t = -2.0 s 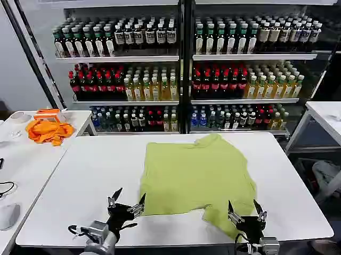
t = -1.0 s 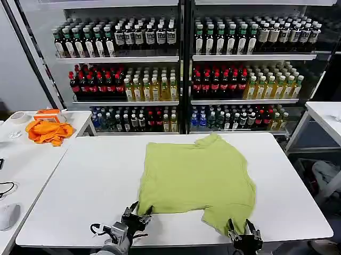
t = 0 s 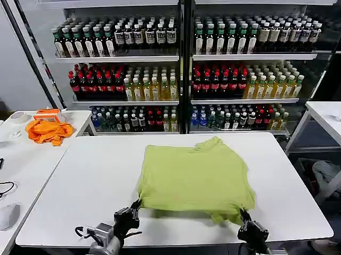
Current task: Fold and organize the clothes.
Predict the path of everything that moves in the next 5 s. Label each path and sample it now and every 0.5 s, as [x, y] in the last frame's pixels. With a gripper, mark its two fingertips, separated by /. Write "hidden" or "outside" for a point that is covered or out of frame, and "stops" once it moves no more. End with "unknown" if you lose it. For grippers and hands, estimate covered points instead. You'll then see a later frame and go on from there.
green T-shirt: [197, 180] [195, 174] [195, 171] [196, 171] [196, 171] [196, 171] [196, 171] [196, 172] [197, 175] stops
robot's left gripper: [141, 200]/[141, 201] [136, 189]/[137, 189] [144, 183]/[144, 183] [141, 177]/[158, 183] [138, 175]/[155, 179] [147, 182]/[156, 184] [154, 183]/[155, 184] [152, 182]/[152, 183] [147, 185]/[152, 186] [141, 183]/[158, 188] [148, 193]/[148, 193]
robot's right gripper: [244, 203]/[244, 203] [242, 190]/[242, 190] [240, 180]/[240, 180] [228, 181]/[246, 177] [230, 184]/[249, 180] [235, 194]/[253, 193] [241, 197]/[241, 197] [240, 200]/[240, 200] [243, 202]/[243, 202] [235, 202]/[254, 201] [244, 200]/[244, 200]

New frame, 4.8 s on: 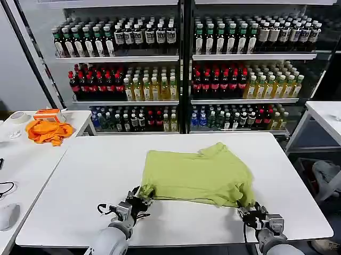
green T-shirt: [198, 177] [198, 177] [193, 180] [186, 193] [185, 195] [185, 198] stops
robot's left gripper: [147, 190]/[148, 190] [150, 195]/[150, 195] [145, 197]/[145, 197] [133, 209]/[134, 210] [115, 210]/[134, 217] [107, 191]/[126, 196] [117, 173]/[135, 177] [133, 167]/[136, 168] [139, 170]/[139, 170] [140, 171]/[140, 171] [140, 164]/[140, 164]
robot's right gripper: [244, 201]/[244, 200] [243, 199]/[243, 199] [244, 203]/[244, 203] [231, 223]/[248, 219] [232, 220]/[253, 214] [229, 189]/[248, 186] [215, 166]/[232, 164] [208, 161]/[216, 160] [209, 163]/[209, 163] [207, 162]/[207, 162] [210, 156]/[210, 156]

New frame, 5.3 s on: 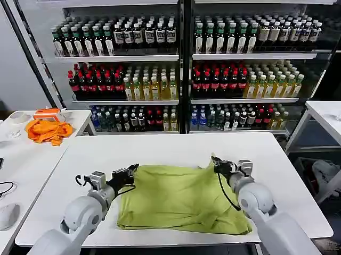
green T-shirt: [184, 198] [184, 204] [184, 210] [184, 211] [183, 211] [183, 211] [183, 211] [183, 211] [176, 210] [145, 205] [131, 200]
robot's left gripper: [138, 164]/[139, 164] [133, 172]/[134, 172] [134, 189]/[134, 189] [124, 189]/[140, 196] [114, 190]/[133, 194] [115, 200]/[135, 201] [130, 206]/[130, 206] [132, 208]/[132, 208] [127, 204]/[127, 204] [87, 188]/[87, 187] [87, 171]/[87, 171]
robot's right gripper: [214, 160]/[214, 160] [220, 174]/[220, 174] [223, 191]/[223, 191] [214, 195]/[231, 193] [215, 196]/[233, 194] [219, 198]/[237, 197] [220, 198]/[239, 197] [221, 197]/[240, 196] [222, 195]/[240, 194] [220, 191]/[239, 191] [221, 191]/[239, 189]

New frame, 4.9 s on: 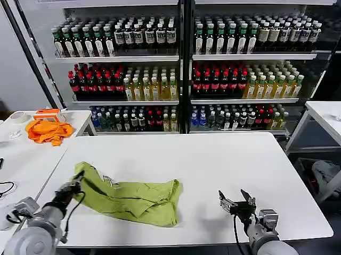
green T-shirt: [128, 200] [141, 201] [147, 202] [147, 203] [147, 203] [147, 203] [154, 203] [157, 202] [108, 185] [86, 184] [88, 188]
robot's left gripper: [77, 172]/[78, 172] [124, 175]/[124, 175] [149, 187]/[162, 183] [146, 187]/[162, 185] [113, 188]/[129, 184] [121, 196]/[135, 191] [133, 193]/[134, 193] [135, 189]/[135, 189] [104, 173]/[104, 173] [61, 159]/[62, 159] [97, 177]/[98, 177]
robot's right gripper: [220, 191]/[239, 190] [220, 189]/[238, 188] [220, 188]/[238, 186] [218, 186]/[237, 184] [218, 185]/[237, 184] [220, 185]/[238, 183] [221, 185]/[239, 184] [221, 185]/[240, 184] [221, 183]/[239, 182] [220, 184]/[239, 182] [223, 183]/[242, 182]

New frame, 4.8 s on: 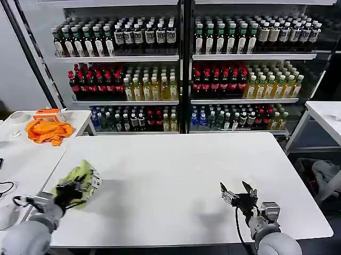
green T-shirt: [78, 186] [103, 189] [128, 192] [135, 196] [135, 196] [135, 196] [134, 196] [143, 192] [176, 176] [183, 174] [183, 174]
robot's left gripper: [81, 173]/[81, 173] [119, 187]/[120, 187] [145, 184]/[161, 192] [170, 179]/[188, 185] [137, 167]/[156, 168] [110, 168]/[129, 166] [102, 170]/[121, 167] [103, 172]/[121, 168] [107, 172]/[126, 169] [113, 171]/[132, 169] [109, 166]/[128, 165]
robot's right gripper: [222, 183]/[240, 182] [224, 182]/[242, 181] [220, 181]/[238, 179] [210, 178]/[228, 176] [180, 186]/[196, 184] [159, 197]/[166, 197] [158, 196]/[158, 196] [168, 187]/[168, 187] [189, 170]/[203, 169] [207, 158]/[223, 155] [216, 157]/[234, 155]

